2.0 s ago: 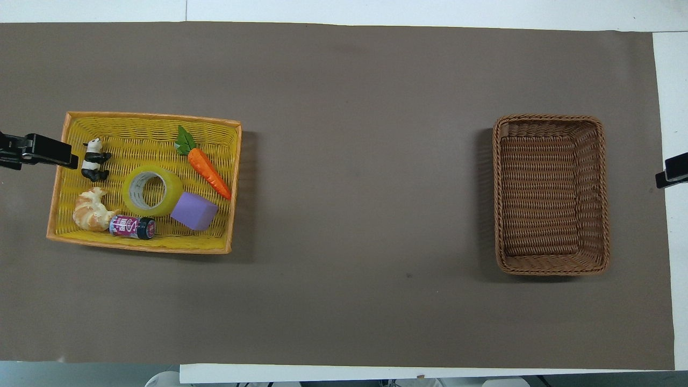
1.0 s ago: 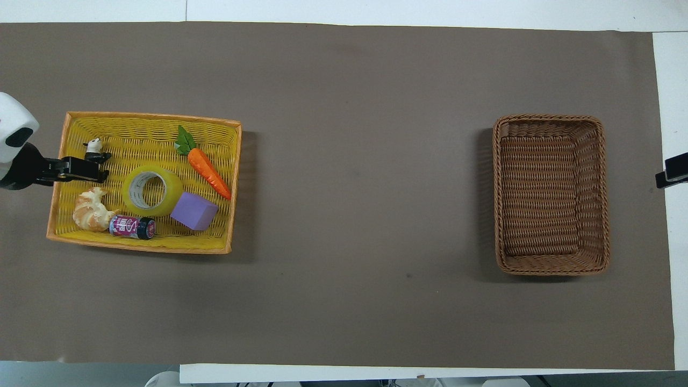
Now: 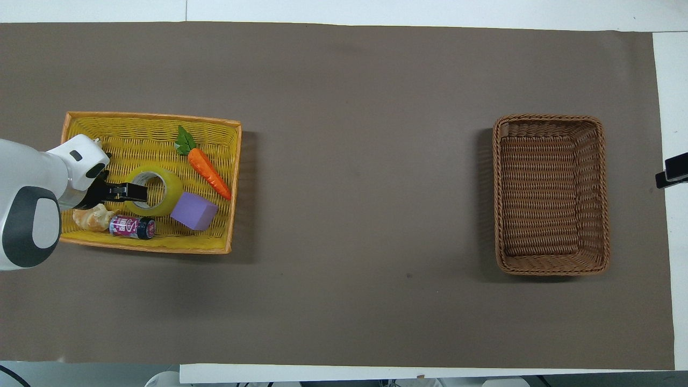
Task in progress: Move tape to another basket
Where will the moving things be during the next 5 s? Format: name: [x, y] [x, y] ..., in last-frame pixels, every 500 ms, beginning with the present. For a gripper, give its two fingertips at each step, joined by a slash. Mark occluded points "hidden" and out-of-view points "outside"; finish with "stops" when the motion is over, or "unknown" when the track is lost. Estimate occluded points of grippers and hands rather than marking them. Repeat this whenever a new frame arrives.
yellow tape roll: [153, 190] [153, 190] [153, 190] [152, 188] [173, 179] [229, 166] [286, 160] [328, 159] [332, 157] stops
robot's left gripper: [146, 196]/[108, 197] [145, 190]/[107, 195] [151, 192]/[117, 198] [143, 194]/[135, 196] [128, 173]/[118, 175] [178, 159]/[168, 162] [272, 171]/[263, 175] [314, 170]/[305, 174] stops
robot's right gripper: outside/[661, 182] outside/[661, 182] outside/[661, 182] outside/[661, 182] outside/[661, 182] outside/[661, 182] outside/[661, 182] [669, 182]/[624, 184] [590, 188]/[567, 184] [509, 184]/[494, 183] [436, 173]/[411, 169]

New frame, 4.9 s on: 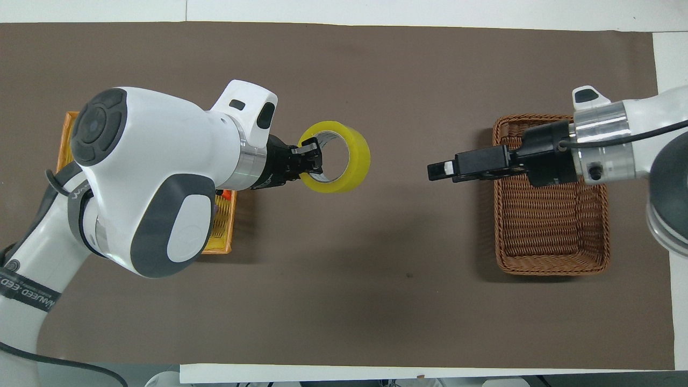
yellow tape roll: [334, 157] [334, 157] [334, 157] [334, 157] [338, 161] [339, 162] [339, 162] [339, 162] [340, 161] [417, 163] [504, 180]
robot's left gripper: [318, 168]/[308, 173] [318, 168]/[308, 173] [318, 169]/[309, 174] [318, 169]/[309, 174] [323, 173]/[313, 177] [323, 173]/[313, 178] [323, 173]/[314, 178] [324, 172]/[312, 178] [287, 139]/[243, 166] [104, 105]/[58, 127] [26, 115]/outside
robot's right gripper: [454, 176]/[432, 174] [402, 172]/[374, 166] [387, 164]/[360, 154] [380, 163]/[353, 153] [372, 165]/[344, 155] [371, 164]/[346, 155] [364, 163]/[347, 157] [364, 163]/[348, 157] [365, 163]/[349, 157] [436, 159]/[425, 154] [527, 178]/[520, 176]

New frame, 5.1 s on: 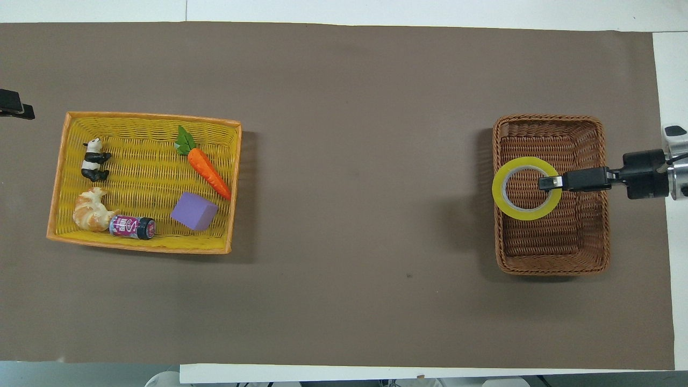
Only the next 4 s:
yellow tape roll: [527, 188] [535, 201] [540, 204] [544, 205] stops
robot's left gripper: [32, 115]/outside [33, 119]/outside [36, 126]/outside [69, 145]/[18, 153] [62, 154]/[7, 159] stops
robot's right gripper: [541, 186]/[537, 184] [549, 198]/[545, 197] [555, 200]/[549, 200] [559, 201]/[552, 201] [573, 195]/[560, 197] [617, 167]/[593, 180] [651, 166]/[609, 179] outside/[653, 196] outside/[644, 180]

